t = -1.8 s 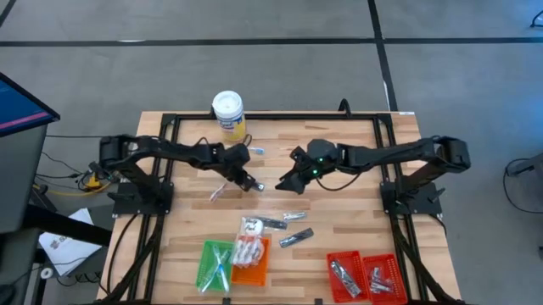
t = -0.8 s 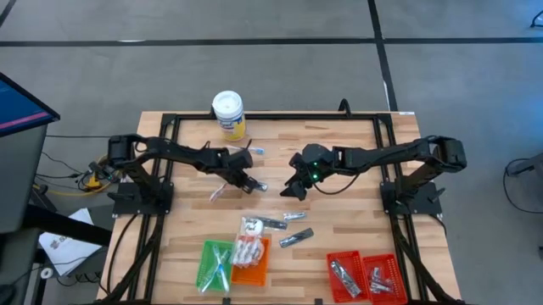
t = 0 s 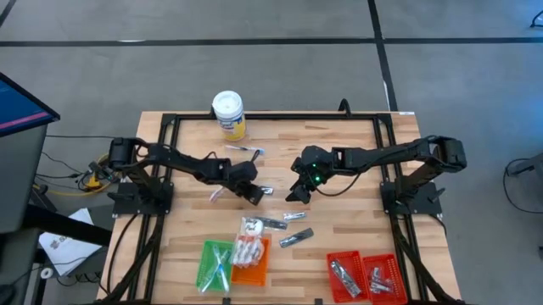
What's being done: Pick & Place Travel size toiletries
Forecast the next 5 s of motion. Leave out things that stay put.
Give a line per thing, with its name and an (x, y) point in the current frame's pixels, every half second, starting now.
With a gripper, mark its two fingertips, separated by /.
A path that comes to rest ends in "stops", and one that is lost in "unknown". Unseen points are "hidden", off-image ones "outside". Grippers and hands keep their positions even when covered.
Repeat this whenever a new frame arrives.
long dark plastic-wrapped packet: (258, 188) (258, 188) (259, 188) (262, 190) (265, 191) (268, 193) stops
robot's left gripper: (257, 195)/(257, 195) (261, 194)/(261, 194) (253, 182)/(253, 182) (248, 185)/(248, 185) (257, 193)/(257, 193) (262, 185)/(262, 185) (263, 190)/(263, 190) (266, 197)/(266, 197) (264, 192)/(264, 192) (260, 192)/(260, 192) (258, 194)/(258, 194)
robot's right gripper: (286, 200)/(291, 191) (287, 204)/(290, 193) (285, 192)/(287, 176) (286, 202)/(287, 186) (288, 204)/(289, 188) (285, 208)/(284, 191) (280, 198)/(275, 181) (279, 198)/(275, 183) (280, 199)/(276, 183) stops

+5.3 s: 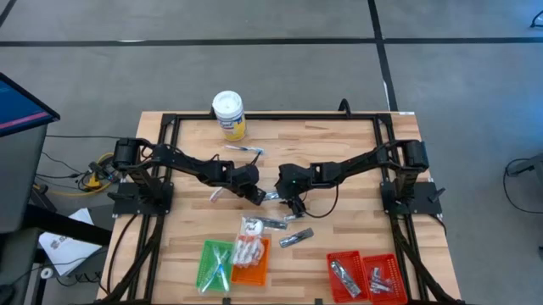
long dark plastic-wrapped packet: (271, 196) (269, 196) (270, 197) (271, 198) (271, 198) (270, 198) (270, 199) (270, 200) (270, 201) (278, 197) (288, 185)
robot's left gripper: (257, 195)/(257, 195) (256, 199)/(256, 199) (254, 201)/(254, 201) (254, 200)/(254, 200) (262, 195)/(262, 195) (264, 198)/(264, 198) (260, 203)/(260, 203) (259, 207)/(259, 207) (259, 207)/(259, 207) (259, 206)/(259, 206) (250, 177)/(250, 177)
robot's right gripper: (280, 202)/(275, 187) (279, 203)/(275, 187) (279, 203)/(275, 187) (280, 202)/(275, 187) (280, 200)/(275, 185) (279, 200)/(274, 185) (279, 201)/(274, 186) (279, 202)/(274, 187) (278, 201)/(275, 188) (279, 198)/(279, 197) (294, 182)/(294, 182)

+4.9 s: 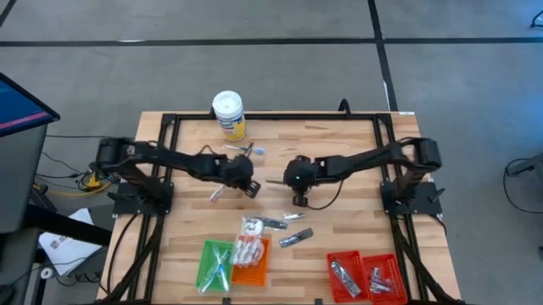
long dark plastic-wrapped packet: (283, 184) (308, 191) (329, 243) (340, 271) (341, 273) (341, 274) (341, 275) hidden hidden hidden hidden
robot's left gripper: (251, 183)/(251, 183) (249, 173)/(249, 173) (250, 189)/(250, 189) (250, 192)/(250, 192) stops
robot's right gripper: (289, 185)/(289, 185) (312, 198)/(312, 198) (336, 248)/(336, 248) (362, 294)/(362, 294) (356, 283)/(356, 283) (352, 280)/(352, 280) (347, 284)/(348, 283) (341, 281)/(351, 273) (328, 256)/(338, 247) (317, 245)/(325, 237) (320, 233)/(325, 227)

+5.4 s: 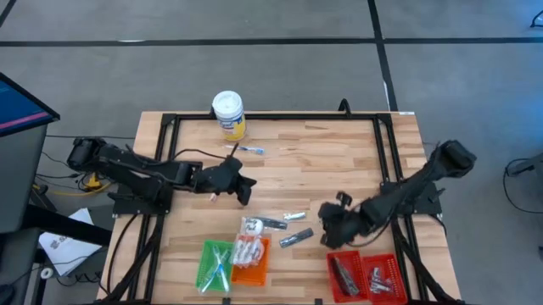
small silver tube: (294, 216) (294, 216) (294, 216) (294, 216) (294, 216) (295, 216) (295, 214) (296, 213) (329, 225) (361, 238) (378, 257)
robot's right gripper: (320, 223)/(322, 217) (311, 207)/(310, 201) (300, 213)/(297, 203) (297, 223)/(294, 210) (298, 218)/(297, 205) (299, 220)/(297, 209) (299, 218)/(298, 214) (301, 216)/(301, 213) (321, 205)/(322, 203) (366, 233)/(368, 231) (381, 266)/(384, 264)

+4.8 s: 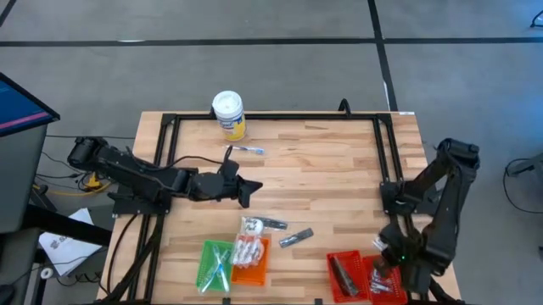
small silver tube: (381, 246) (373, 273) (374, 275) hidden (375, 273) hidden hidden hidden hidden (378, 274) (378, 274)
robot's left gripper: (263, 184)/(263, 184) (262, 185)/(262, 185) (263, 185)/(263, 185) (263, 186)/(263, 186) (263, 186)/(263, 186) (263, 186)/(263, 186) (263, 186)/(263, 186) (263, 186)/(263, 186) (263, 189)/(263, 189) (259, 196)/(259, 196) (255, 191)/(255, 191)
robot's right gripper: (382, 251)/(385, 249) (380, 279)/(382, 277) (381, 283)/(384, 281) (383, 279)/(390, 272) (387, 277)/(393, 270) (384, 281)/(385, 280) (385, 281)/(385, 281) (391, 269)/(391, 268) (368, 258)/(368, 258) (334, 238)/(334, 238) (299, 210)/(299, 210)

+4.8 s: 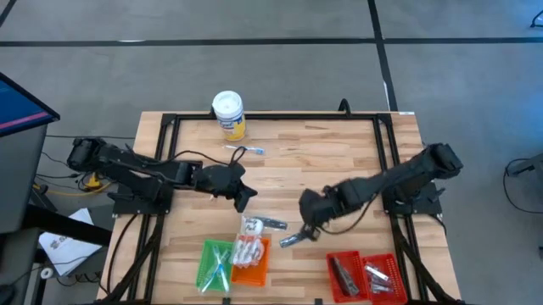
robot's left gripper: (257, 193)/(257, 193) (247, 191)/(247, 191) (227, 183)/(227, 183) (230, 173)/(230, 173) (240, 165)/(240, 165) (244, 161)/(244, 161) (237, 173)/(237, 173) (239, 177)/(239, 178) (239, 173)/(240, 173) (238, 174)/(239, 174) (228, 177)/(228, 177)
robot's right gripper: (311, 219)/(311, 219) (289, 197)/(289, 197) (279, 186)/(279, 186) (280, 171)/(280, 171) stops

